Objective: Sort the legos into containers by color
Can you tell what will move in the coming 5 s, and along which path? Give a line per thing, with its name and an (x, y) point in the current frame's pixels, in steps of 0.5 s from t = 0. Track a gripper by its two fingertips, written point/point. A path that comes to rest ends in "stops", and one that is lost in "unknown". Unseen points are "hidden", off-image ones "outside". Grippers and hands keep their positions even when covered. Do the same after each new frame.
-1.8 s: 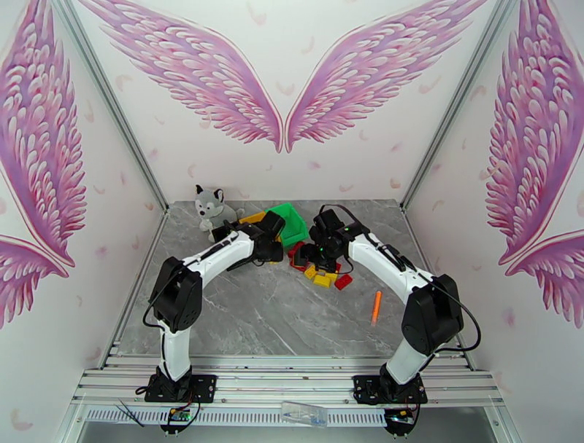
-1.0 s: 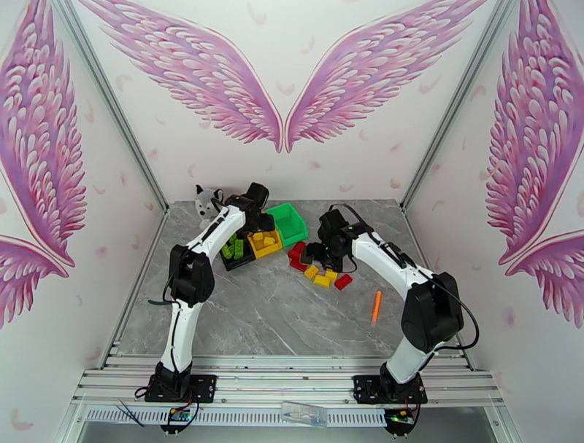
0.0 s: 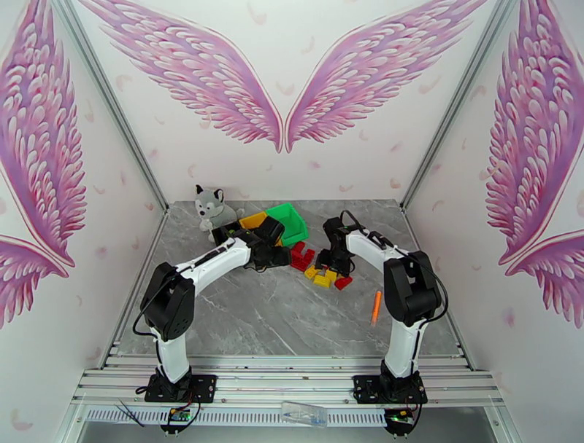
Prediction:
yellow lego brick: (331, 274) (331, 274) (331, 274) (331, 274) (331, 275) (316, 267) (283, 246) (266, 230) hidden hidden hidden
left gripper: (287, 263)/(266, 267) (284, 259)/(264, 265) (285, 259)/(264, 264) (284, 259)/(263, 264) (281, 257)/(259, 264) (273, 242)/(249, 254) (259, 220)/(238, 237) (252, 221)/(230, 241) (276, 240)/(253, 254) (280, 244)/(256, 259) (278, 247)/(255, 263)
right gripper: (318, 269)/(339, 276) (318, 268)/(339, 275) (318, 262)/(341, 269) (321, 264)/(341, 271) (323, 271)/(339, 276) (311, 263)/(323, 269) (281, 240)/(291, 251) (270, 221)/(279, 238) (294, 253)/(317, 261) (304, 273)/(326, 276) (304, 281)/(326, 282)

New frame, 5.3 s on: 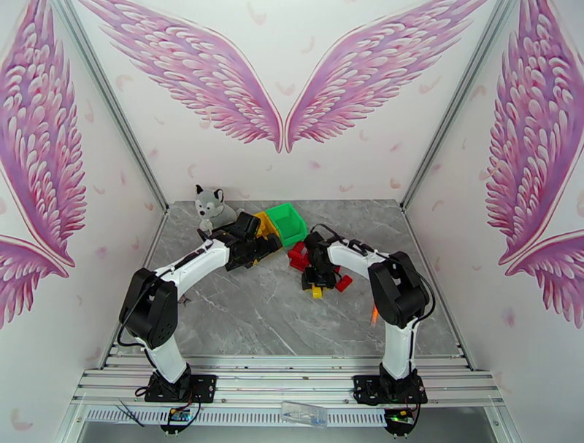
yellow lego brick: (317, 291) (306, 284) (292, 273) (277, 260) (262, 246) hidden hidden hidden hidden hidden (259, 243)
yellow lego brick: hidden hidden hidden hidden (311, 272) (312, 271) (313, 271) (307, 266) (289, 255) (272, 244) (261, 238)
left gripper: (278, 246)/(255, 263) (274, 243)/(252, 259) (272, 240)/(250, 257) (272, 238)/(249, 255) (271, 236)/(248, 253) (271, 237)/(248, 255) (271, 240)/(248, 257) (269, 238)/(247, 256) (263, 229)/(243, 248) (256, 220)/(239, 240) (263, 222)/(244, 240)
right gripper: (307, 288)/(326, 289) (299, 280)/(313, 282) (293, 272)/(308, 276) (290, 263)/(308, 269) (286, 254)/(308, 263) (292, 258)/(312, 265) (301, 264)/(318, 268) (300, 261)/(315, 265) (287, 242)/(300, 251) (274, 224)/(285, 237) (279, 226)/(291, 240)

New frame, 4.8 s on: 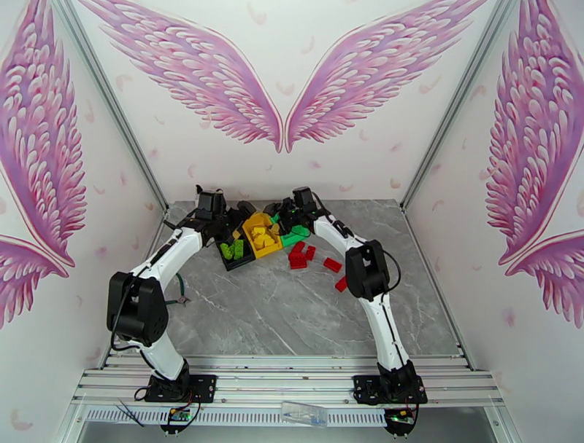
red lego brick: (343, 283) (343, 283) (343, 283) (343, 283) (342, 282) (329, 266) (311, 245) hidden hidden hidden hidden
left gripper: (253, 214)/(236, 235) (278, 233)/(257, 247) (291, 245)/(268, 254) (297, 252)/(273, 257) (297, 249)/(272, 255) (292, 233)/(270, 245) (288, 219)/(269, 236) (285, 221)/(265, 237) (287, 226)/(265, 242) (291, 232)/(268, 246) (291, 232)/(268, 247)
right gripper: (266, 213)/(276, 229) (299, 245)/(315, 257) (319, 265)/(338, 277) (331, 277)/(351, 291) (334, 279)/(350, 290) (324, 262)/(335, 272) (306, 238)/(316, 249) (301, 229)/(316, 243) (308, 234)/(330, 248) (317, 251)/(343, 261) (317, 264)/(341, 271)

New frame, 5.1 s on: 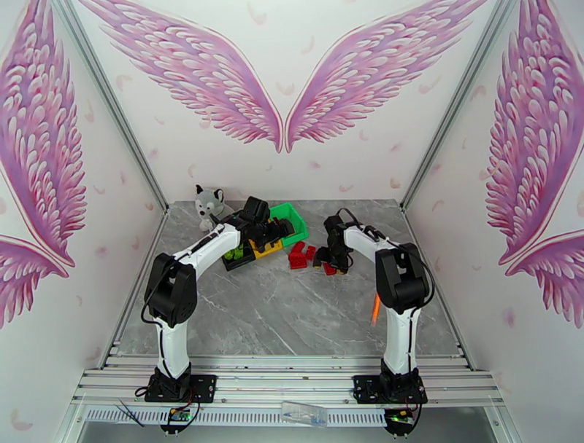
red lego brick: (329, 268) (315, 255) (301, 241) (289, 230) stops
red lego brick: (309, 253) (308, 252) (306, 252) (305, 252) (305, 252) (305, 252) (305, 252) (307, 254) (306, 252) (302, 245) (288, 228)
left gripper: (291, 232)/(268, 247) (287, 228)/(265, 243) (283, 223)/(262, 239) (279, 219)/(258, 237) (275, 223)/(255, 239) (276, 226)/(256, 243) (277, 228)/(256, 244) (277, 228)/(256, 244) (282, 228)/(260, 244) (286, 223)/(265, 240) (278, 216)/(259, 235)
right gripper: (317, 267)/(340, 273) (306, 249)/(326, 257) (296, 231)/(312, 242) (289, 220)/(303, 232) (297, 236)/(314, 246) (298, 244)/(315, 252) (299, 248)/(314, 254) (301, 251)/(315, 257) (300, 250)/(313, 256) (296, 242)/(308, 248) (287, 221)/(300, 232)

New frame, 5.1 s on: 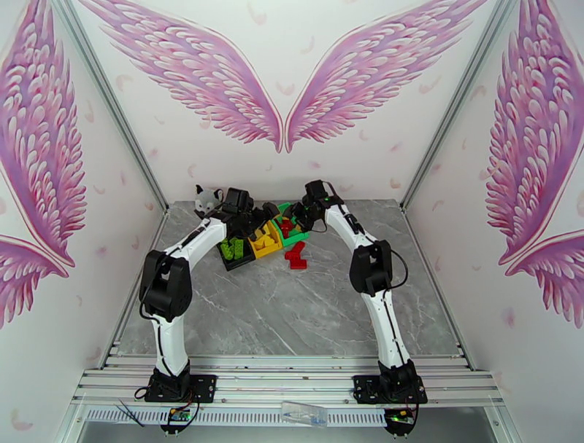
red lego brick: (298, 263) (298, 263) (298, 263) (294, 267) (293, 270) (292, 268) (289, 252) (287, 235) (286, 228) stops
left gripper: (276, 215)/(258, 234) (273, 219)/(253, 236) (277, 227)/(256, 244) (276, 229)/(255, 246) (275, 230)/(254, 247) (275, 231)/(253, 249) (279, 222)/(259, 240) (283, 212)/(264, 231) (283, 210)/(264, 229) (277, 219)/(257, 238) (272, 228)/(251, 246)
right gripper: (285, 217)/(298, 229) (292, 231)/(310, 242) (288, 247)/(309, 255) (286, 256)/(307, 263) (283, 267)/(302, 271) (285, 263)/(300, 266) (285, 245)/(298, 252) (285, 227)/(297, 238) (285, 221)/(297, 234) (284, 232)/(299, 241) (282, 243)/(302, 249)

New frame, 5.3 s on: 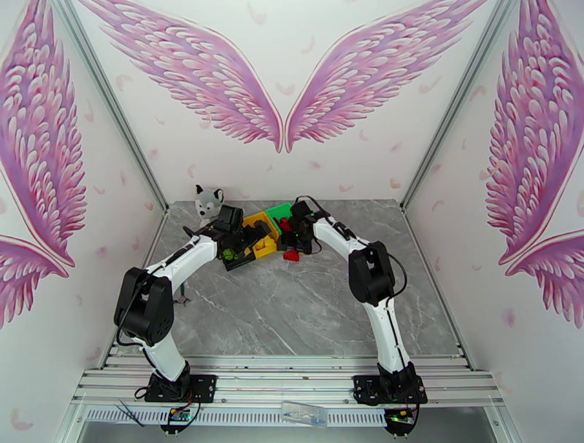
red lego brick: (291, 256) (290, 262) (294, 263) (297, 263) (297, 263) (299, 253) (291, 235) (287, 225) stops
left gripper: (268, 233)/(247, 252) (268, 234)/(247, 252) (266, 234)/(245, 253) (265, 234)/(244, 253) (265, 234)/(244, 253) (281, 221)/(262, 239) (277, 212)/(260, 231) (271, 209)/(254, 230) (266, 222)/(246, 241) (266, 235)/(244, 253) (265, 239)/(242, 256)
right gripper: (281, 250)/(303, 253) (278, 259)/(300, 261) (282, 264)/(304, 263) (285, 262)/(305, 262) (289, 265)/(304, 265) (293, 251)/(306, 254) (288, 228)/(301, 238) (286, 218)/(301, 232) (292, 230)/(310, 243) (296, 244)/(314, 255) (291, 250)/(311, 259)

